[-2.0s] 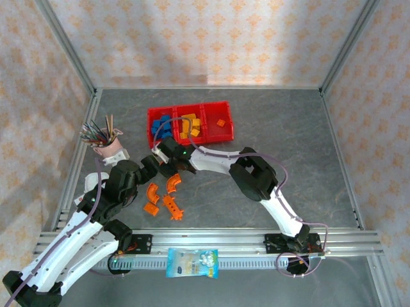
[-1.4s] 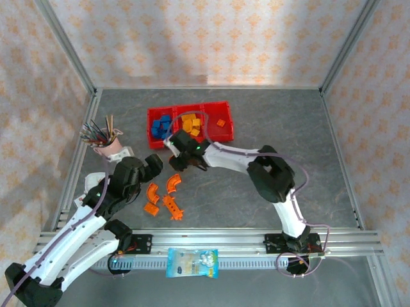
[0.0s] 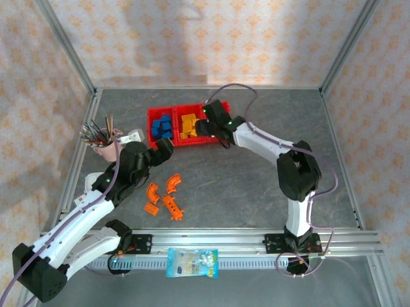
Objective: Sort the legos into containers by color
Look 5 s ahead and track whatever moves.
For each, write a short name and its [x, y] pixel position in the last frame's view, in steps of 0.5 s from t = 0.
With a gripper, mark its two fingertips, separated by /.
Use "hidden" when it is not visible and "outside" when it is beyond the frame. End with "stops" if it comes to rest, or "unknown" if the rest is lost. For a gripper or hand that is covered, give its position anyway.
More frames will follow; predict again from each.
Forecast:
orange curved brick: [173, 183] [173, 183] hidden hidden hidden hidden hidden [217, 119] stops
robot's left gripper: [148, 151]/[167, 141] [130, 167]/[149, 155] [124, 176]/[142, 162] [124, 178]/[142, 164] [127, 175]/[146, 162] [147, 161]/[166, 150] [153, 153]/[172, 143] [139, 159]/[158, 148] [124, 176]/[141, 162] stops
robot's right gripper: [200, 128]/[214, 126] [174, 169]/[192, 166] [166, 186]/[183, 182] [169, 188]/[179, 185] [180, 179]/[186, 177] [211, 127]/[218, 127] [209, 114]/[221, 113] [189, 145]/[204, 141] [167, 198]/[181, 187] [167, 212]/[178, 203] [171, 206]/[175, 202]

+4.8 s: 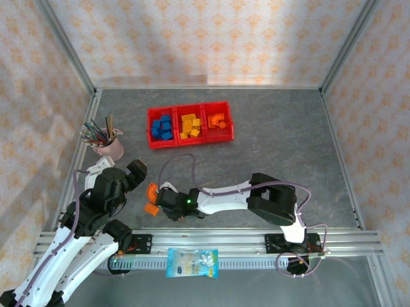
orange curved brick: [152, 193] [152, 193] [152, 193] [152, 193] [152, 193] [152, 193] [152, 193] [152, 194] [152, 195] [160, 194] [168, 193]
robot's left gripper: [122, 179]/[140, 164] [130, 171]/[148, 158] [146, 157]/[165, 147] [151, 148]/[170, 137] [143, 151]/[163, 140] [121, 167]/[140, 153] [112, 174]/[130, 158] [110, 175]/[128, 158] [110, 175]/[128, 158] [111, 175]/[129, 158] [114, 172]/[132, 156]
robot's right gripper: [170, 209]/[175, 204] [183, 173]/[189, 171] [221, 123]/[227, 124] [211, 111]/[221, 111] [197, 127]/[212, 125] [162, 175]/[178, 169] [143, 186]/[160, 178] [147, 190]/[161, 184] [149, 188]/[158, 184] [160, 184]/[167, 181] [165, 181]/[178, 177]

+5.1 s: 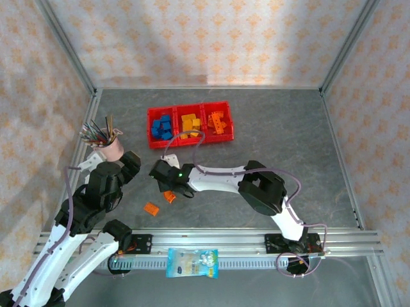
orange curved brick: [168, 193] [168, 193] [168, 193] [176, 185] [210, 132] hidden [224, 122] [224, 122] [224, 122] [224, 122] hidden
robot's left gripper: [114, 172]/[132, 156] [113, 172]/[130, 156] [113, 173]/[130, 157] [118, 171]/[136, 156] [139, 157]/[157, 144] [146, 148]/[165, 136] [130, 155]/[149, 142] [113, 173]/[131, 157] [110, 176]/[128, 159] [113, 174]/[131, 157] [129, 157]/[148, 142]
robot's right gripper: [164, 182]/[178, 178] [160, 185]/[176, 183] [164, 185]/[172, 183] [175, 174]/[182, 173] [212, 118]/[219, 119] [209, 105]/[222, 106] [184, 138]/[200, 135] [158, 205]/[171, 191] [146, 216]/[155, 203] [153, 208]/[157, 203] [197, 134]/[202, 133]

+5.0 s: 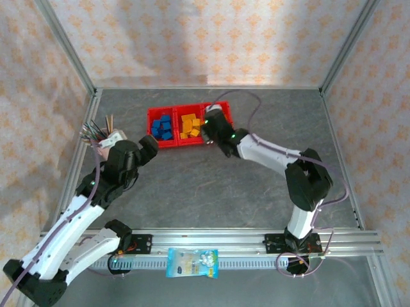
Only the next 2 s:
robot's left gripper: [131, 154]/[150, 140] [133, 143]/[153, 131] [105, 162]/[126, 151] [113, 148]/[136, 142] unknown
robot's right gripper: [204, 129]/[209, 129] [210, 107]/[231, 107] [292, 143]/[313, 154] [279, 139]/[300, 145] unknown

